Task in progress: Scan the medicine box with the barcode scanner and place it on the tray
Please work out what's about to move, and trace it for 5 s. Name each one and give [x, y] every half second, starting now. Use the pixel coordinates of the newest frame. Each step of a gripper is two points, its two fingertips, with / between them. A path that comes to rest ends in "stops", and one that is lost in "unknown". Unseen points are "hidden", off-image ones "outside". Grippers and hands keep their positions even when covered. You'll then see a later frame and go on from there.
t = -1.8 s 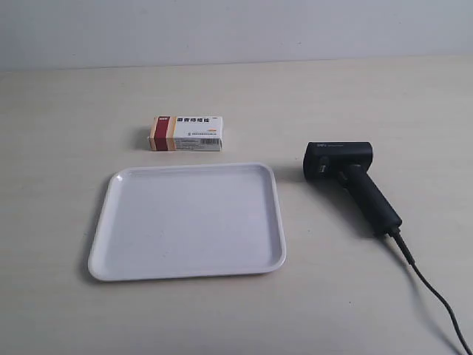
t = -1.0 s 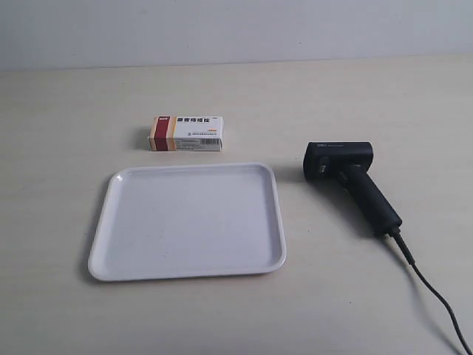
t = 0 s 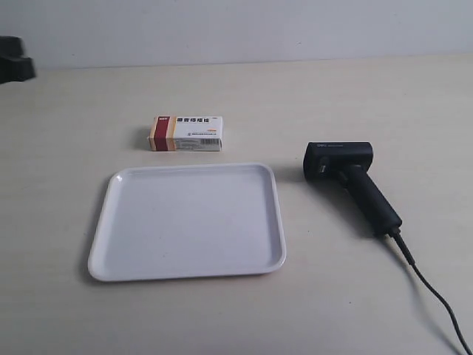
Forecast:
white and red medicine box: [186, 134] [186, 134] [195, 130] [209, 81] [194, 112] [181, 138] [182, 155] [180, 167] [177, 170] [169, 169] [160, 172]
black barcode scanner: [353, 185] [353, 185] [353, 185] [353, 185] [353, 185] [353, 185] [361, 152] [367, 145] [375, 145] [384, 137] [386, 120]
robot's left gripper: [23, 45]/[24, 45] [177, 103]/[188, 121] [191, 122]/[204, 147] [208, 74]/[212, 102] [186, 111]/[189, 147] [185, 126]/[187, 162] [185, 137]/[187, 172] [184, 157]/[185, 191] [183, 157]/[184, 192] [181, 157]/[181, 192] [164, 161]/[162, 193]
robot's right gripper: outside outside outside [430, 130]/[435, 131] [338, 171]/[386, 161] [322, 185]/[369, 166] [334, 168]/[363, 149] [341, 145]/[371, 122] [346, 168]/[375, 145] [361, 136]/[395, 111] [353, 132]/[385, 107]

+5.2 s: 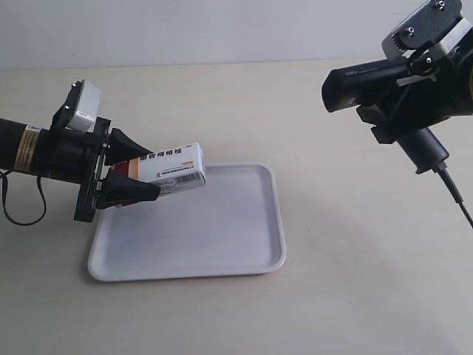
white and red medicine box: [157, 174] [158, 174] [166, 182] [170, 183] [176, 187] [185, 195] [182, 195] stops
black barcode scanner: [385, 111] [368, 149] [352, 155] [335, 164] [337, 174] [352, 182] [355, 184] stops
robot's left gripper: [163, 164]/[162, 195] [163, 163]/[163, 194] [172, 172]/[172, 203] [175, 172]/[173, 204] [176, 168]/[175, 200] [185, 189]/[189, 220] [175, 177]/[188, 219] [154, 95]/[186, 141] [82, 36]/[83, 37] outside outside
robot's right gripper: [357, 115]/[391, 87] [343, 153]/[371, 125] [315, 165]/[339, 134] [310, 163]/[337, 135] [297, 178]/[322, 152] [333, 184]/[366, 163] [334, 186]/[369, 171] [329, 118]/[396, 101] [466, 21]/[469, 21] [448, 81]/[449, 81] [448, 80]/[448, 80]

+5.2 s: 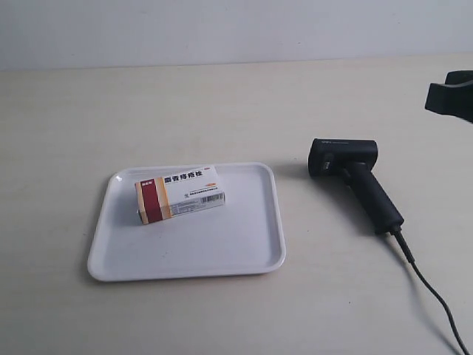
robot's right gripper: [448, 80]/[448, 80] [448, 80]/[448, 80] [448, 80]/[448, 80] [450, 80]/[451, 80] outside outside outside outside stops

